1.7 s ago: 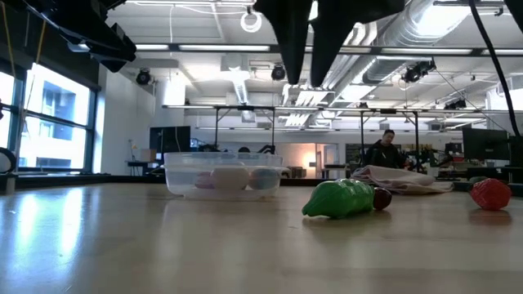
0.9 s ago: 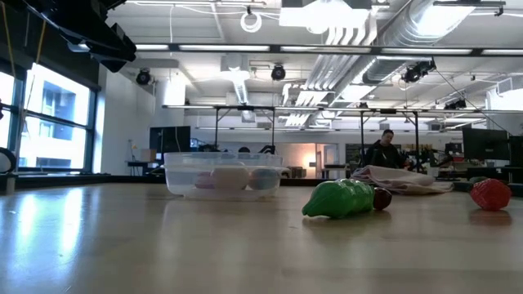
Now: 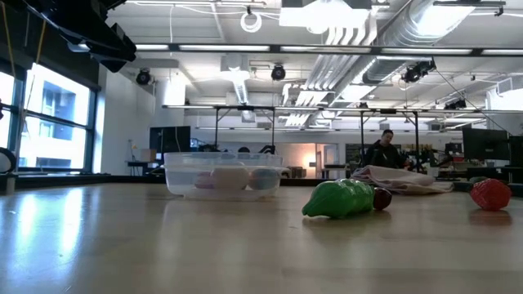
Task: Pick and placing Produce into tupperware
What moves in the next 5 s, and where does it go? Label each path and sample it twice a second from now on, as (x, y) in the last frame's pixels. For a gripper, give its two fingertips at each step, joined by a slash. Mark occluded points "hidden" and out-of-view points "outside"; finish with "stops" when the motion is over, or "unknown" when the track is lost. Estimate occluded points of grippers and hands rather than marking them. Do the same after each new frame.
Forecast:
robot's right gripper: outside outside outside (518, 86)/outside outside outside outside outside outside outside outside

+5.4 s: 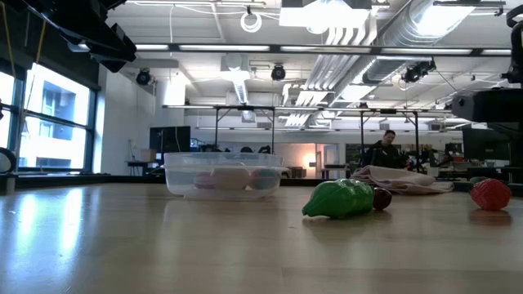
orange toy fruit: hidden hidden (468, 155) (412, 118) (311, 62) (253, 73) (232, 129) (227, 160) (228, 165) (222, 170) (221, 178)
robot's right gripper: outside outside (451, 177)/(504, 192) (383, 130)/(416, 142) (279, 66)/(305, 74) (228, 81)/(249, 91) (203, 143)/(224, 150) (203, 161)/(224, 165) (203, 170)/(225, 174) (197, 167)/(225, 172) (223, 113)/(260, 127)

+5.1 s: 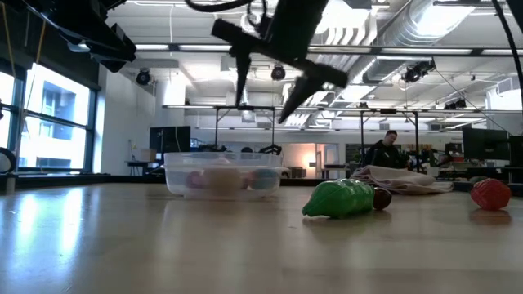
robot's right gripper: (236, 109)/(276, 124) (351, 98)/(407, 101) (427, 86)/(496, 82) (437, 161)/(510, 172) (460, 186)/outside (452, 204)/outside (454, 206)/outside (461, 208)/(515, 215) (467, 208)/(503, 213) stops

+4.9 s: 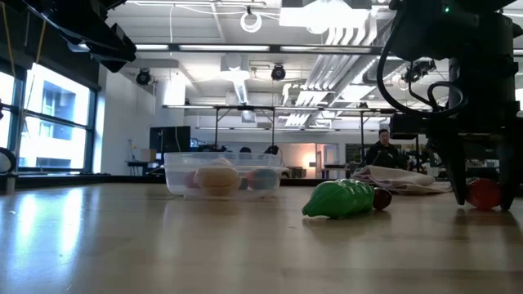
red toy strawberry: (484, 194) (483, 194) (475, 191) (411, 174) (310, 146) (244, 145) (238, 160) (245, 172) (248, 177) stops
robot's right gripper: (468, 208)/(504, 213) (467, 208)/(503, 212) (468, 208)/(500, 212) (386, 160)/(407, 167) (268, 110)/(281, 117) (232, 150)/(246, 152) (223, 162)/(239, 163) (220, 162)/(242, 163) (259, 113)/(284, 114) (292, 120)/(331, 124) (344, 140)/(394, 145)

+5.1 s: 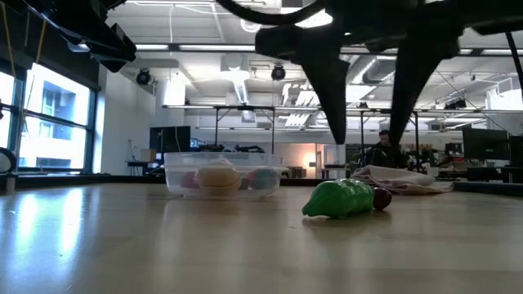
green toy pea pod: (340, 198) (340, 198) (336, 198) (323, 181) (310, 163) (297, 145) (261, 54) (235, 113) (238, 155) stops
robot's right gripper: (345, 145)/(391, 149) (326, 161)/(365, 166) (328, 206)/(368, 215) (329, 211)/(362, 219) (329, 211)/(358, 218) (297, 153)/(322, 161) (250, 62)/(269, 66) (219, 113)/(235, 115) (222, 157)/(237, 158) stops

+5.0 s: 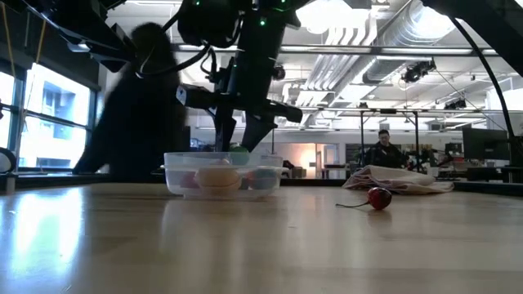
green toy pea pod: (239, 156) (242, 166) (246, 176) (249, 185) stops
robot's right gripper: (222, 159)/(238, 160) (221, 159)/(246, 160) (246, 107)/(274, 113) (346, 91)/(383, 91) (336, 125)/(356, 119) (351, 98)/(360, 94) (398, 124)/(411, 141) (381, 153)/(381, 155) (396, 171)/(389, 168) (384, 196)/(379, 191) (381, 212)/(376, 205)

